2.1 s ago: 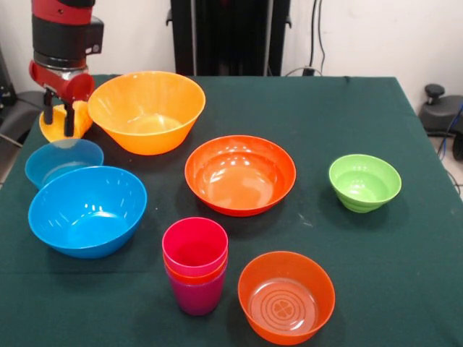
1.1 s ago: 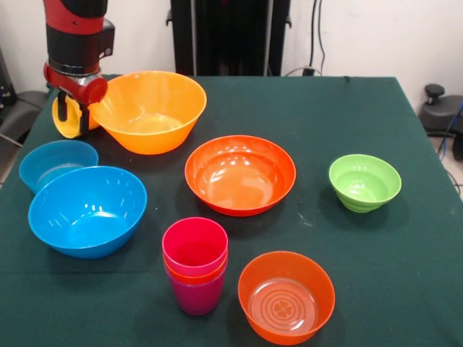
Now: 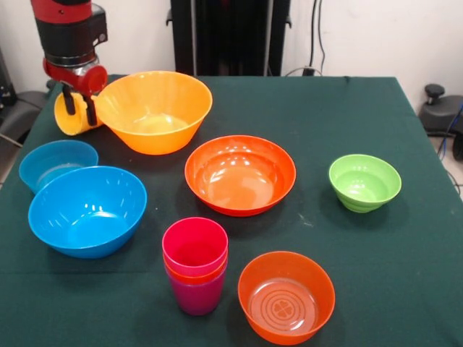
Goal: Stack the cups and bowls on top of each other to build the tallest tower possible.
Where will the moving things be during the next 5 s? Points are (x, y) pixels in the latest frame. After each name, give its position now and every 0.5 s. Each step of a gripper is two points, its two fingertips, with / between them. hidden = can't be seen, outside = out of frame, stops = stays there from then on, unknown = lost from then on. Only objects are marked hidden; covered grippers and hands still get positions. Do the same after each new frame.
yellow cup: (80, 113) (86, 111) (89, 110) (77, 98) (68, 83) (55, 71) (37, 58) (26, 52) (33, 58) (48, 64) (79, 62)
gripper: (95, 126)/(80, 119) (100, 125)/(100, 125) (98, 124)/(98, 124) (83, 109)/(83, 109) (74, 96)/(74, 96) (68, 84)/(68, 84) (40, 66)/(40, 66) (31, 60)/(31, 60) (50, 68)/(50, 68) (82, 70)/(82, 70) (137, 60)/(137, 60)

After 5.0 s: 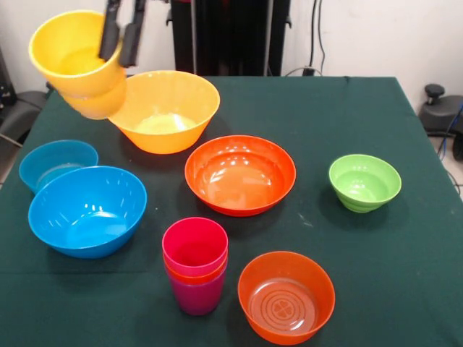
yellow cup: (79, 62) (134, 58) (123, 76) (102, 110) (101, 134) (102, 134) (122, 141) (146, 145) (171, 153) (169, 163) (168, 175)
gripper: (125, 63)/(125, 63) (189, 54)/(189, 54) (169, 59)/(169, 59) (142, 98)/(142, 98) (149, 123)/(149, 123) (149, 126)/(149, 126) (166, 132)/(166, 132) (190, 134)/(190, 134) (220, 142)/(220, 142) (213, 151)/(213, 151) (209, 167)/(209, 167)

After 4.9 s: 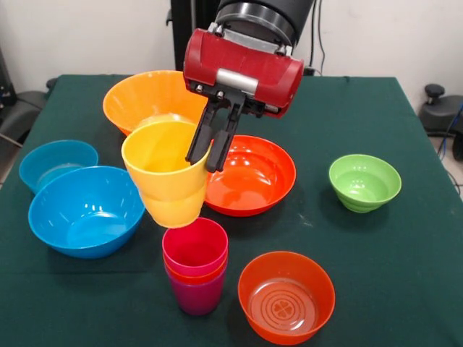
yellow cup: (166, 172) (174, 185) (178, 193) (174, 198) (171, 197) (171, 193) (186, 197) (195, 207) (195, 216) (192, 220) (198, 223)
gripper: (209, 164)/(209, 164) (215, 177)/(215, 177) (218, 187)/(218, 187) (213, 193)/(213, 193) (210, 191)/(210, 191) (211, 184)/(211, 184) (228, 185)/(228, 185) (234, 199)/(234, 199) (231, 214)/(231, 214) (226, 220)/(226, 220) (233, 225)/(233, 225)

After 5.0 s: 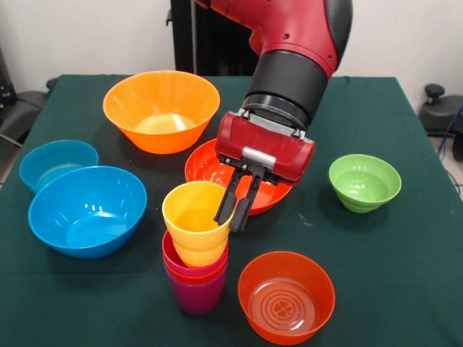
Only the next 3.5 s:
yellow cup: (198, 223) (204, 224) (201, 223) (191, 225) (188, 228) (186, 230) stops
gripper: (232, 225)/(232, 225) (239, 225)/(239, 225) (237, 225)/(237, 225) (226, 225)/(226, 225) (223, 228)/(223, 228) (220, 233)/(220, 233) (216, 233)/(216, 233) (216, 235)/(216, 235)

